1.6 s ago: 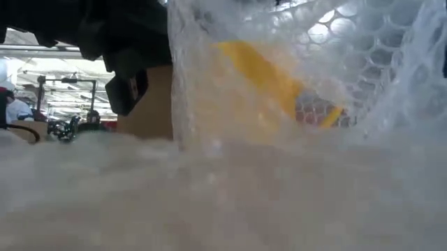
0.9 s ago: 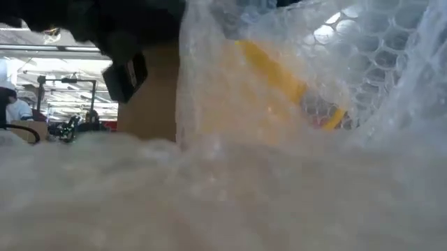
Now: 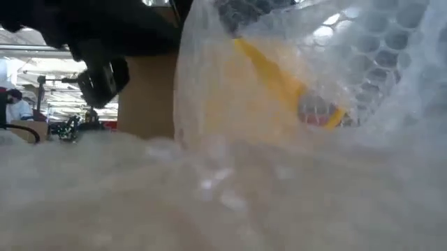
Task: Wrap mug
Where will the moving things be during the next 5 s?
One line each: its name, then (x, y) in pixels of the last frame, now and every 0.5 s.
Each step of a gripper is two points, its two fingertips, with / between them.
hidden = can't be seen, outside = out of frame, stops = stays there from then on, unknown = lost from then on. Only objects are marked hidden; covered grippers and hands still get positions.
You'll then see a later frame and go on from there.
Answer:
cardboard box: (182, 84) (182, 84) (182, 84) (182, 84) (182, 84) (182, 84) (182, 84) (182, 84) (182, 84) (191, 82) (220, 80)
left gripper: (242, 28)/(234, 21) (229, 29)/(220, 22) (219, 27)/(208, 21) (216, 20)/(201, 19) (213, 14)/(196, 17) outside outside outside (116, 31)/(114, 27) (130, 43)/(129, 35) (145, 52)/(143, 47)
right gripper: (241, 17)/(269, 10) (239, 16)/(263, 11) (236, 19)/(256, 14) (231, 30)/(248, 23) (228, 38)/(241, 29) outside outside outside (220, 42)/(229, 40) (220, 70)/(229, 68) (234, 70)/(243, 68)

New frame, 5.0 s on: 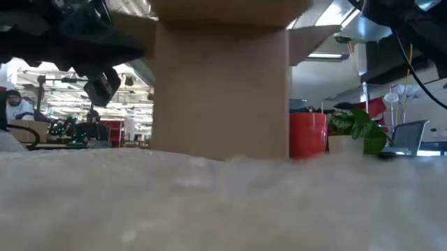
red mug: (305, 135) (305, 135) (305, 135) (305, 135) (305, 135) (305, 135) (305, 135) (305, 135) (314, 136) (345, 109) (363, 91)
left gripper: (145, 52)/(143, 47) (146, 52)/(144, 47) (145, 51)/(143, 47) (143, 50)/(141, 45) (138, 47)/(136, 42) (132, 43)/(131, 37) (131, 41)/(130, 36) (132, 42)/(131, 37) (132, 42)/(131, 37) (131, 43)/(130, 38) (122, 37)/(120, 32)
right gripper: (234, 70)/(243, 68) (231, 70)/(246, 68) (230, 59)/(249, 57) outside outside (335, 89)/(353, 75) (326, 101)/(338, 92) (315, 120)/(321, 116) (314, 124)/(318, 120) (344, 92)/(349, 88) (367, 55)/(372, 50)

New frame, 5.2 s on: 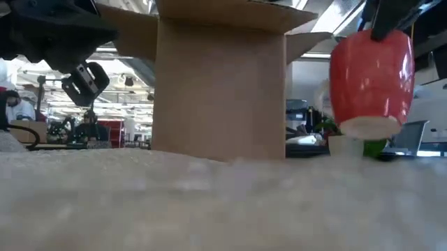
red mug: (369, 84) (307, 77) (244, 71) (242, 78) (242, 96) (242, 101) stops
left gripper: (119, 34)/(117, 29) outside outside outside outside outside outside outside (34, 106)/(38, 98) (41, 114)/(47, 108) (58, 116)/(64, 109)
right gripper: (376, 40)/(382, 35) (309, 28)/(315, 23) (241, 16)/(249, 12) (237, 20)/(246, 16) (236, 41)/(248, 35) (239, 31)/(257, 25) (243, 15)/(268, 8) outside outside outside outside

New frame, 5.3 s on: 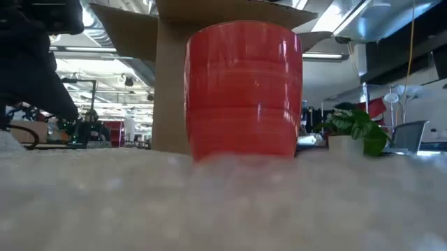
bubble wrap sheet: (223, 199) (223, 199) (241, 181) (258, 163) (257, 149) (255, 147) (255, 147) (255, 147) (256, 146) (240, 134) (225, 121)
left gripper: (73, 119)/(78, 112) (79, 117)/(85, 110) (72, 114)/(78, 108) (65, 111)/(72, 105) (57, 109)/(65, 101) (50, 105)/(58, 97) (50, 103)/(57, 96) (51, 96)/(59, 89) (27, 126)/(38, 116) outside outside
right gripper: outside outside outside (283, 9)/(291, 8) (209, 12)/(218, 9) (194, 14)/(204, 11) (196, 14)/(205, 11) (197, 14)/(207, 11) (213, 14)/(223, 11) outside outside

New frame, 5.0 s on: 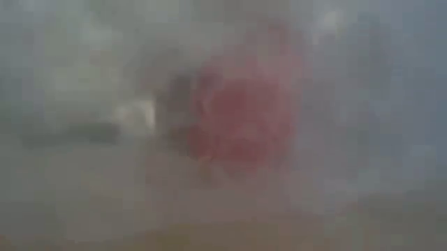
red mug: (244, 103) (244, 103) (242, 109) (238, 108) (235, 108) (236, 110) (227, 109) (217, 108) (212, 108) (211, 108) (202, 106)
bubble wrap sheet: (225, 121) (223, 117) (223, 117) (223, 116) (221, 115) (218, 113) (206, 112) (193, 112) (168, 110) (142, 108) (129, 105)
left gripper: outside outside (170, 7)/(162, 3) (134, 34)/(152, 15) (105, 56)/(143, 24) outside outside (61, 50)/(74, 42) (55, 51)/(67, 47) (87, 48)/(103, 39) (110, 71)/(123, 56)

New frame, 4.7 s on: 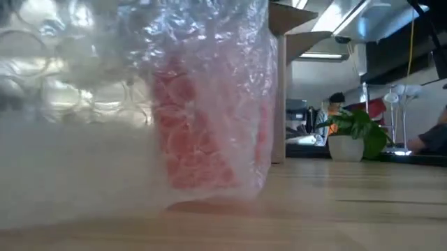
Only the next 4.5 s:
red mug: (212, 108) (196, 105) (197, 104) (198, 102) (205, 104) (208, 105) (210, 106) (213, 107) (216, 107) (221, 106)
bubble wrap sheet: (135, 107) (124, 103) (126, 104) (129, 105) (127, 109) (130, 111) (134, 111) (139, 111) (144, 106) (150, 106)
left gripper: (112, 45)/(129, 31) (110, 88)/(119, 73) (86, 63)/(120, 56) (63, 38)/(122, 38) (57, 48)/(122, 35) (64, 49)/(128, 40) (93, 53)/(135, 43) (126, 58)/(142, 45) (144, 77)/(158, 62) (148, 83)/(163, 68)
right gripper: (199, 29)/(220, 21) (199, 21)/(225, 14) (194, 15)/(219, 10) (189, 8)/(213, 6) (197, 10)/(222, 4) outside outside (223, 14)/(244, 7) (224, 16)/(247, 8) (220, 16)/(244, 9)

